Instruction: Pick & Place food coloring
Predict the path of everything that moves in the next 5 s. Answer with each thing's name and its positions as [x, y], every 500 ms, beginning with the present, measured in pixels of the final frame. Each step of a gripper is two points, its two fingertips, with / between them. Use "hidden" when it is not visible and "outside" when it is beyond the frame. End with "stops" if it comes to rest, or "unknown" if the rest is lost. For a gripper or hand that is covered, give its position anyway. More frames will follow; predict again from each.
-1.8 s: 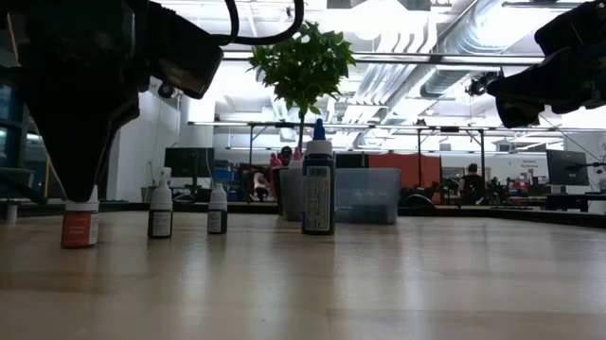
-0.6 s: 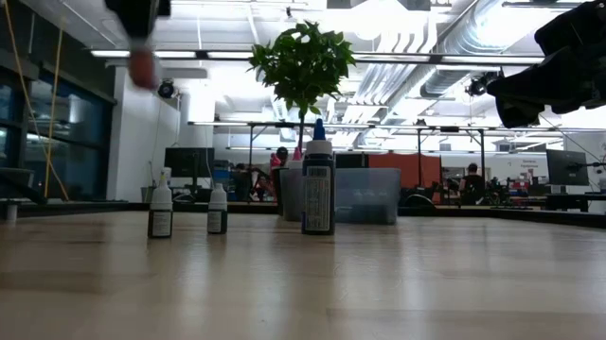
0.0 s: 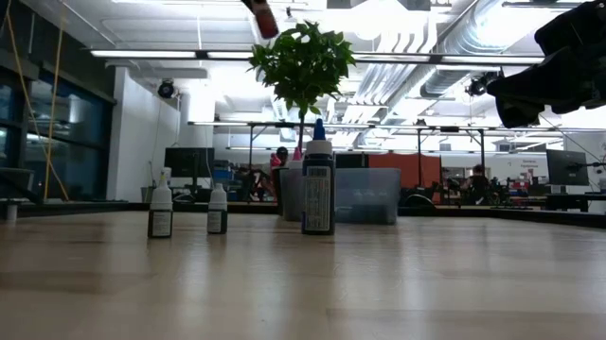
small red food coloring bottle: [262, 15] [280, 47] [312, 79] [336, 127] [346, 148] [342, 174] [343, 193] [345, 199] [346, 206] [346, 212] [346, 213]
robot's left gripper: [258, 13]/[260, 8] [277, 42]/[277, 41] [314, 77]/[314, 78] [335, 123]/[335, 124] [338, 146]/[338, 146] [344, 174]/[343, 175] [345, 190]/[345, 191] [347, 196]/[347, 197] [347, 196]/[346, 198] [341, 191]/[340, 194] [360, 139]/[360, 140]

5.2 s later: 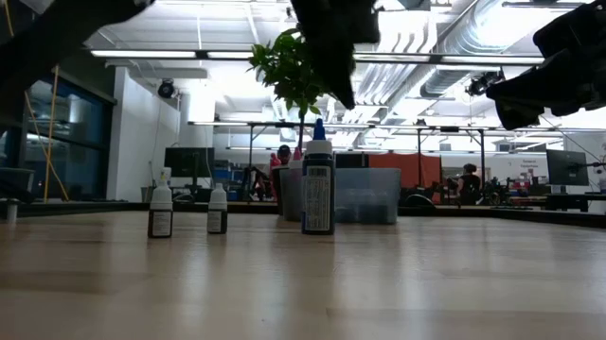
robot's left gripper: [350, 111]/[349, 109] [292, 43]/[285, 33] [209, 44]/[196, 32] [136, 112]/[127, 104] [149, 147]/[149, 141] [164, 178]/[167, 172] [163, 198]/[171, 190] [155, 206]/[163, 200] [160, 208]/[166, 205] stops

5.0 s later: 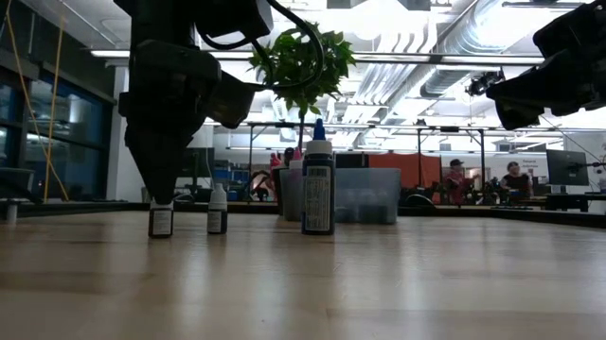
small dark food coloring bottle: [162, 211] [188, 159] [209, 128] [229, 98] [250, 67] [306, 100] [340, 122] [351, 142] [359, 154] [355, 173] [354, 183]
robot's left gripper: [163, 206]/[164, 205] [187, 155]/[189, 152] [211, 55]/[209, 47] [214, 53]/[209, 47] [252, 66]/[248, 65] [310, 98]/[308, 100] [335, 123]/[334, 124] [352, 133]/[351, 134] [358, 146]/[358, 147] [351, 171]/[351, 172] [353, 174]/[352, 175]

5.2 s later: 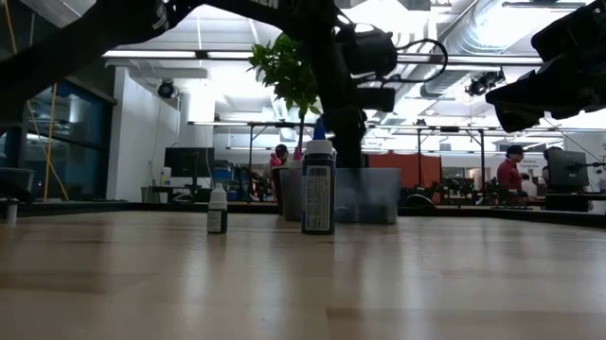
small dark food coloring bottle: [356, 184] [358, 198] [358, 199] [365, 211] [368, 215] stops
robot's left gripper: [357, 177]/[357, 178] [355, 191]/[354, 192] [356, 191]/[355, 192] [356, 190]/[355, 192] [356, 164]/[356, 166] [302, 108]/[301, 105] [259, 86]/[257, 78] [228, 137]/[225, 131] [214, 171]/[212, 167] [219, 186]/[212, 181] [221, 201]/[203, 198]

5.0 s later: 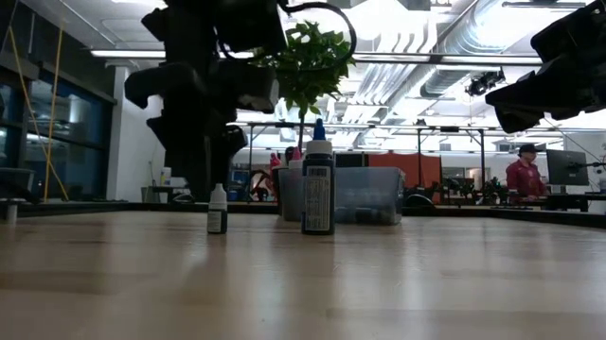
small dark green food coloring bottle: [218, 211] [218, 211] [218, 211] [218, 211] [218, 211] [218, 211] [219, 205] [264, 134] [295, 102] [319, 99] [349, 138]
robot's left gripper: [221, 201]/[203, 198] [224, 200]/[206, 199] [226, 199]/[213, 197] [224, 210]/[211, 209] [227, 209]/[214, 208] [222, 209]/[215, 208] [222, 205]/[217, 205] [270, 123]/[268, 122] [300, 100]/[299, 100] [316, 93]/[315, 93] [350, 132]/[349, 133]

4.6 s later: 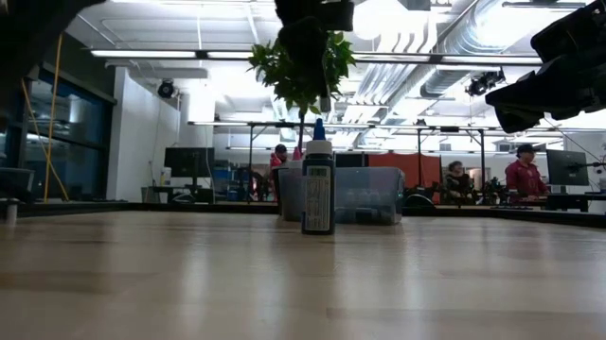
small dark green food coloring bottle: [324, 98] [355, 147] [358, 165] [360, 182] [363, 199] [361, 203] [362, 213] stops
robot's left gripper: [325, 96]/[324, 96] [355, 144]/[354, 145] [362, 168]/[361, 168] [358, 184]/[357, 185] [361, 196]/[360, 197] [361, 196]/[360, 198] [358, 193]/[356, 197] [362, 167]/[360, 169] [341, 118]/[337, 114] [301, 73]/[290, 59] [305, 87]/[276, 75]

